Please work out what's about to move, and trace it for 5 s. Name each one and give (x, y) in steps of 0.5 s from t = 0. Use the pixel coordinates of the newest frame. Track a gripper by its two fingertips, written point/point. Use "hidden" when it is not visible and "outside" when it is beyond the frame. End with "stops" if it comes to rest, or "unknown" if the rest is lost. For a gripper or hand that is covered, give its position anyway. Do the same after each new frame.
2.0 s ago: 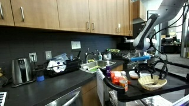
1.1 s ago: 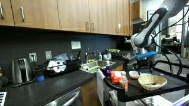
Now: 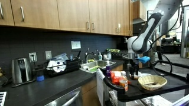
black plastic spoon: (135, 87) (135, 87) (135, 87) (135, 87) (136, 86) (136, 86) (137, 84) (138, 81) (139, 78) (140, 77) (141, 77)
gripper: (137, 75)/(133, 79) (136, 80)/(134, 83) (137, 83)/(136, 87) (137, 84)/(136, 88) (135, 85)/(135, 86) (134, 85)/(134, 85) (134, 84)/(133, 84) (134, 79)/(133, 80) (134, 76)/(133, 76) (137, 75)/(136, 75) (140, 75)/(138, 75)

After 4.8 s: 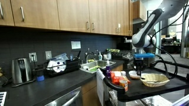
black plastic spoon: (141, 77) (141, 76) (140, 75) (141, 74) (143, 75) (146, 76) (148, 76) (153, 81) stops
gripper: (140, 75)/(138, 75) (139, 75)/(137, 75) (139, 75)/(138, 74) (143, 74)/(141, 74) (145, 75)/(144, 74) (148, 76)/(147, 76) (151, 77)/(150, 77) (153, 78)/(150, 77) (151, 75)/(142, 74) (151, 70)/(140, 70) (152, 66)/(141, 66)

